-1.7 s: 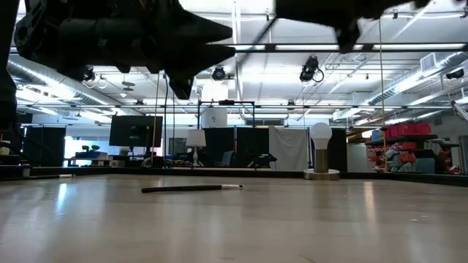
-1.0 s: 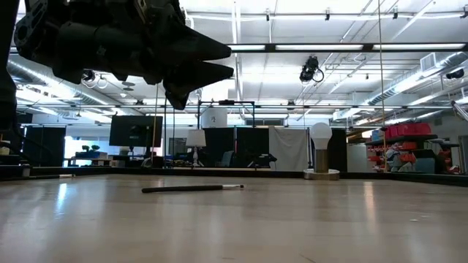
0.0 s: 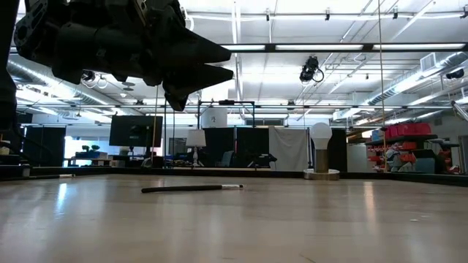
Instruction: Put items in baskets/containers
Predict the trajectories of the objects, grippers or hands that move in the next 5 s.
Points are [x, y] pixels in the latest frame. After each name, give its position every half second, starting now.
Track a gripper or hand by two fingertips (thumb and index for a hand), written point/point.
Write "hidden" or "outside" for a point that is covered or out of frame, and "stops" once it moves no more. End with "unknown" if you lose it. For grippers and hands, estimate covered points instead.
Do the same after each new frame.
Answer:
thick black paintbrush: [192, 188] [192, 188] [192, 188] [192, 188] [194, 183] [204, 157] [214, 130] [220, 94] [223, 44] [267, 19] hidden
robot's left gripper: [233, 75]/[230, 57] [224, 108]/[221, 94] [191, 162]/[190, 159] [189, 164]/[188, 162] [198, 182]/[201, 183] [197, 202]/[198, 203] [211, 188]/[211, 188] [232, 62]/[232, 60] [228, 35]/[228, 33] [230, 42]/[227, 29] [228, 70]/[224, 51]
robot's right gripper: outside outside outside [336, 2]/[336, 22] [275, 92]/[284, 96] [284, 135]/[293, 137] [276, 132]/[283, 140] [255, 103]/[264, 111] [239, 16]/[244, 29] outside outside

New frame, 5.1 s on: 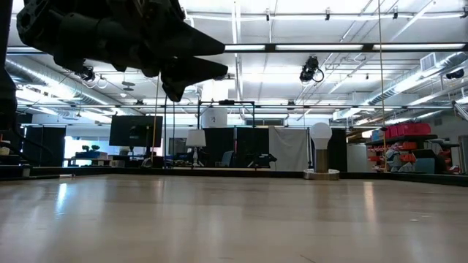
robot's left gripper: [227, 71]/[224, 51] [227, 71]/[224, 52] [227, 72]/[224, 52] [227, 72]/[225, 52] [227, 72]/[225, 52] [195, 79]/[194, 64] [112, 143]/[124, 142] [85, 157]/[99, 158] [61, 165]/[77, 169] [60, 177]/[69, 180] [69, 179]/[69, 179]
robot's right gripper: outside outside outside outside outside outside [254, 22]/[257, 41] [254, 20]/[255, 40] [263, 8]/[262, 30] [268, 1]/[265, 25] [271, 1]/[267, 25]

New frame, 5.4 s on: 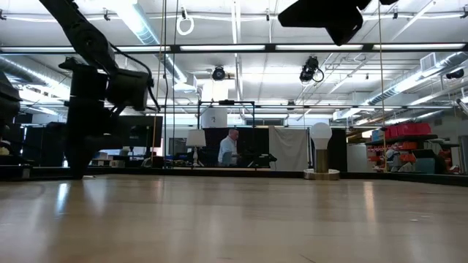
slim black and silver paintbrush: [51, 178] [124, 180] [151, 183] [151, 183] [143, 183] [154, 181] [155, 182] [156, 184] [158, 184] [171, 173] [200, 142]
human hand: [240, 155]/[242, 156] outside [290, 155]/[292, 157] [301, 154]/[304, 156] [320, 150]/[322, 153] [345, 150]/[349, 153] outside outside outside outside outside
robot's left gripper: [77, 180]/[78, 181] [153, 179]/[153, 179] [164, 176]/[166, 176] [174, 172]/[166, 177] [168, 199]/[166, 200] [193, 182]/[193, 182] [203, 162]/[202, 160] [165, 192]/[156, 194] [166, 203]/[164, 204] [179, 188]/[179, 188] [246, 120]/[246, 120]
robot's right gripper: outside/[281, 23] outside/[280, 21] outside/[279, 22] [276, 4]/[272, 28] [280, 19]/[275, 40] [325, 27]/[315, 49] [310, 55]/[305, 71] [305, 54]/[301, 69] [295, 50]/[293, 66] [312, 65]/[308, 79] [295, 113]/[298, 125]

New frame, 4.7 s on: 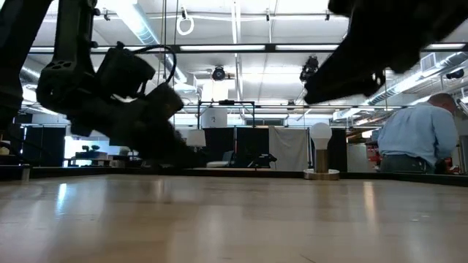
slim black and silver paintbrush: [180, 166] [213, 126] [246, 87] [261, 70] [293, 46] hidden hidden hidden hidden hidden hidden
robot's left gripper: [205, 167]/[205, 167] [266, 90]/[266, 89] [276, 66]/[275, 64] [276, 65]/[276, 63] [277, 69]/[273, 55] [276, 89]/[270, 68] [275, 96]/[269, 77] [275, 96]/[271, 76] [275, 92]/[270, 71] [259, 56]/[253, 31] [238, 45]/[233, 22]
robot's right gripper: [305, 89]/[304, 99] [285, 102]/[291, 114] [288, 52]/[294, 65] [285, 56]/[286, 58] [318, 25]/[318, 26] outside outside outside outside [437, 29]/[437, 30] outside

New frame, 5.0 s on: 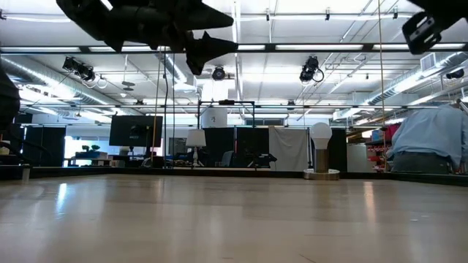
robot's left gripper: [238, 45]/[233, 22] [199, 50]/[196, 39] [191, 48]/[189, 40] [182, 45]/[179, 39] [143, 59]/[143, 59] [137, 62]/[137, 62] [131, 75]/[131, 75] [134, 81]/[134, 81] [135, 81]/[134, 81] [132, 76]/[132, 76] [133, 74]/[133, 74]
robot's right gripper: outside [421, 3]/[421, 3] [398, 49]/[398, 49] [387, 69]/[387, 69] [382, 79]/[380, 80] [382, 78]/[380, 80] [382, 78]/[380, 80] [382, 74]/[380, 75] stops

